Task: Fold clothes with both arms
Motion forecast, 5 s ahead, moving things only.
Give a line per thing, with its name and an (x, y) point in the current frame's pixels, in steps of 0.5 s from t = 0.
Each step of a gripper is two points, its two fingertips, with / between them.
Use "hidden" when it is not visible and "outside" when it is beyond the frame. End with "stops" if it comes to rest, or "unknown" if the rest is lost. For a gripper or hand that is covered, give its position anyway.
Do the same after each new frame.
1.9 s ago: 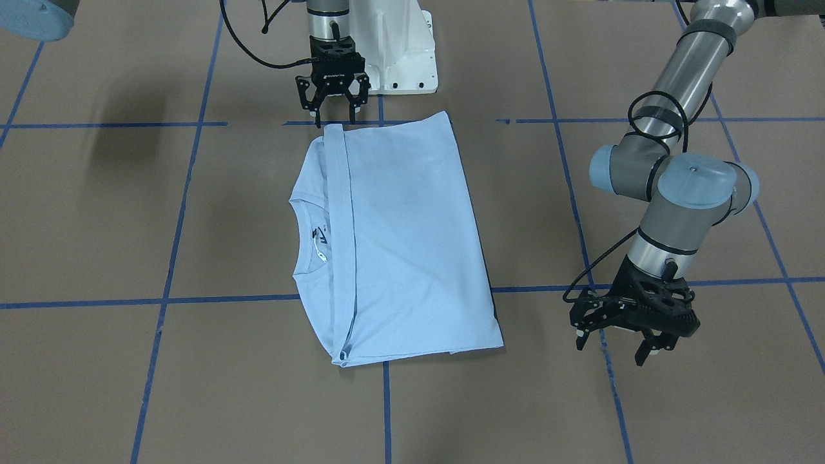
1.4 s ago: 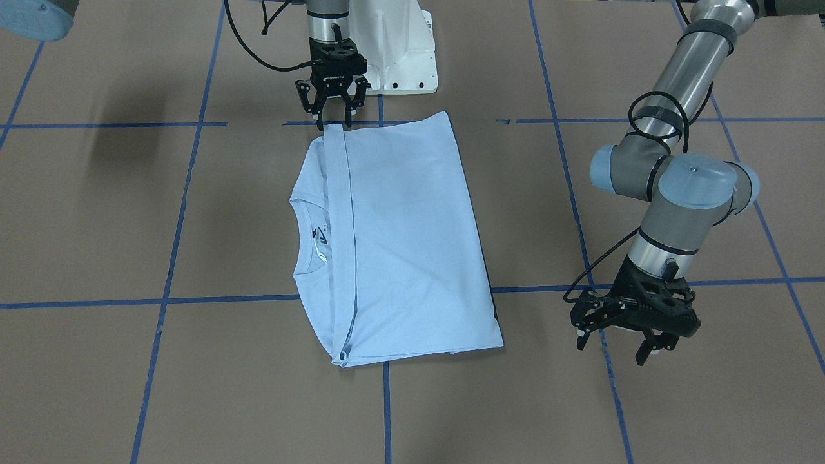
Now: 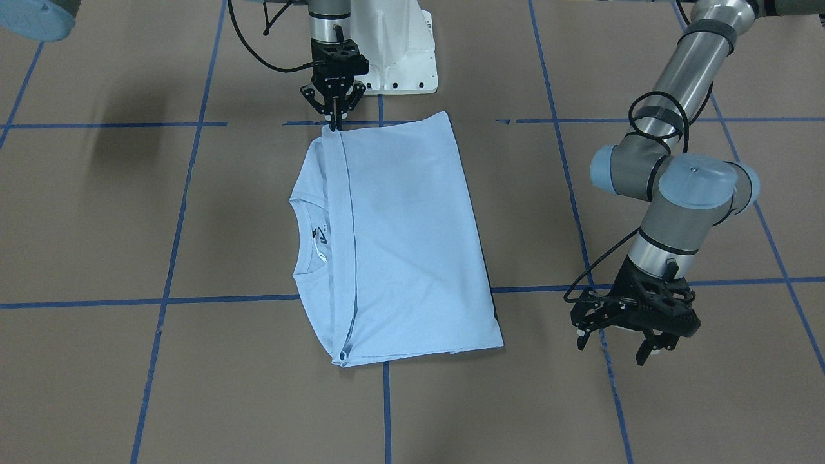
robot's left gripper: (635, 362)/(581, 347) (635, 362)/(581, 347) (636, 362)/(581, 347) (636, 362)/(582, 347) (636, 362)/(582, 347) (625, 355)/(571, 341) (558, 270)/(515, 255) (504, 175)/(467, 163) (455, 135)/(432, 131) (436, 121)/(415, 119) (437, 121)/(416, 119)
robot's right gripper: (340, 130)/(332, 132) (335, 133)/(335, 133) (311, 138)/(310, 138) (285, 136)/(285, 136) (293, 127)/(292, 126) (321, 123)/(294, 122) (337, 122)/(297, 125) (322, 137)/(283, 139) (317, 143)/(278, 144) stops

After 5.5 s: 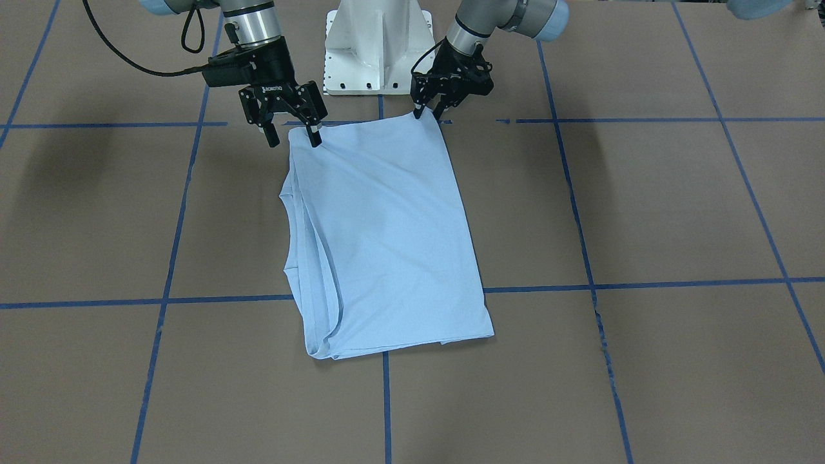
light blue T-shirt: (383, 236) (385, 235) (386, 234) (388, 233) (388, 233) (388, 233) (388, 233) (388, 233) (388, 232) (388, 222) (388, 197)
robot's left gripper: (434, 119)/(414, 117) (425, 119)/(425, 119) (443, 109)/(442, 109) (445, 107)/(444, 107) (442, 108)/(441, 108) (441, 108)/(440, 108) (440, 107)/(440, 107) (439, 107)/(438, 106) (437, 105)/(436, 105) (433, 91)/(432, 91) (436, 32)/(435, 31)
robot's right gripper: (316, 147)/(278, 147) (316, 153)/(278, 151) (317, 153)/(288, 147) (325, 133)/(300, 124) (326, 131)/(301, 121) (328, 137)/(304, 127) (328, 140)/(306, 131) (330, 142)/(314, 135) (323, 142)/(322, 141) (325, 124)/(323, 123) (310, 78)/(308, 78)

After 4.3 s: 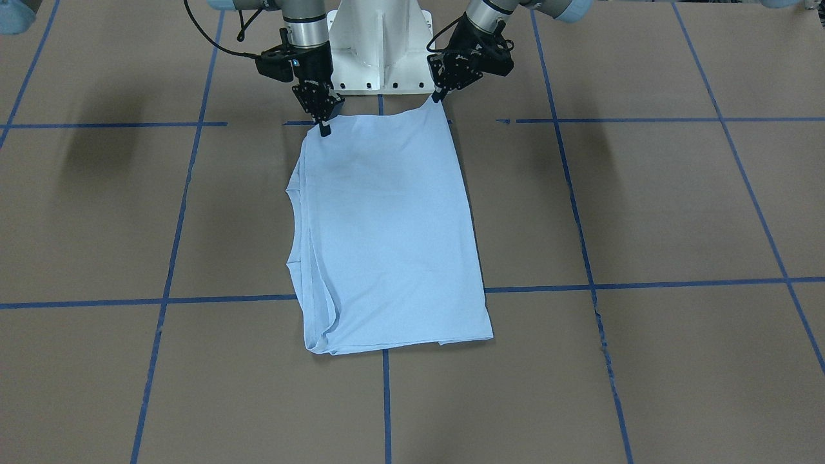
light blue T-shirt: (388, 232) (388, 207) (388, 181) (391, 195) (393, 218) (394, 225) (391, 231) stops
robot's left gripper: (435, 102)/(434, 102) (433, 57)/(432, 56) (439, 36)/(439, 35) (448, 124)/(448, 124) (470, 200)/(469, 200) (477, 229)/(476, 229) (476, 235)/(475, 235) (482, 235)/(464, 233) (497, 231)/(451, 224) stops
robot's right gripper: (326, 136)/(324, 135) (315, 92)/(313, 91) (313, 87)/(311, 86) (325, 147)/(323, 146) (335, 206)/(333, 205) (337, 243)/(335, 242) (333, 255)/(331, 254) (344, 260)/(322, 253) (374, 231)/(329, 228) (367, 248)/(322, 245) (327, 300)/(280, 293)

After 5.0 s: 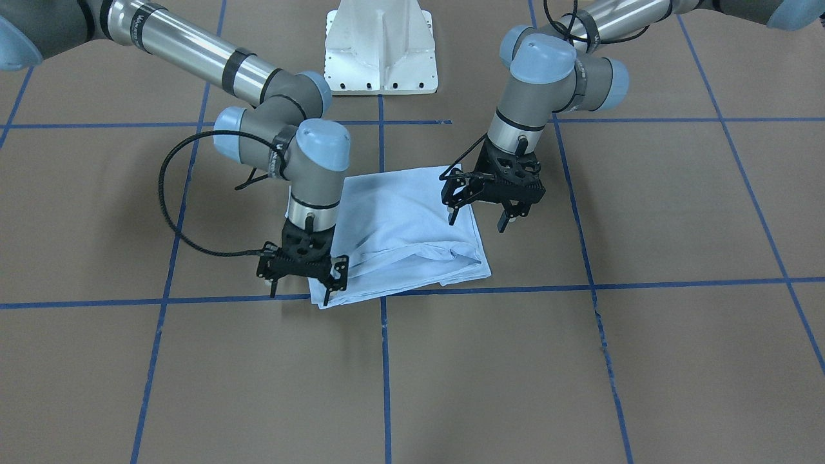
light blue T-shirt: (389, 233) (389, 233) (388, 233) (388, 233) (387, 233) (387, 233) (387, 233) (387, 233) (387, 234) (387, 234) (375, 252)
robot's left gripper: (497, 231)/(452, 223) (497, 233)/(453, 227) (490, 239)/(447, 234) (493, 256)/(450, 253) (530, 305)/(484, 305) (541, 315)/(493, 309) (542, 305)/(494, 298) stops
robot's right gripper: (323, 304)/(275, 296) (274, 355)/(218, 346) (284, 355)/(228, 349) (283, 355)/(228, 349) (286, 351)/(230, 346) (331, 319)/(280, 312) (360, 291)/(322, 284) (354, 283)/(326, 278) (348, 282)/(335, 280) (335, 288)/(335, 288) (308, 308)/(308, 308)

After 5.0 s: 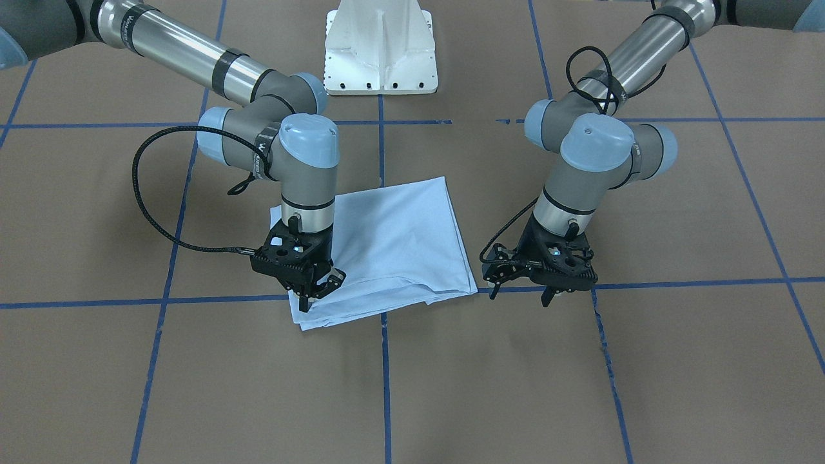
robot's left gripper: (541, 304)/(493, 296) (539, 303)/(490, 296) (536, 296)/(488, 288) (615, 263)/(560, 248) outside/(765, 217) outside outside outside outside outside/(823, 141) outside/(823, 141)
robot's right gripper: (307, 309)/(307, 309) (303, 320)/(291, 317) (273, 338)/(217, 336) (106, 337)/(38, 348) outside outside outside outside outside stops

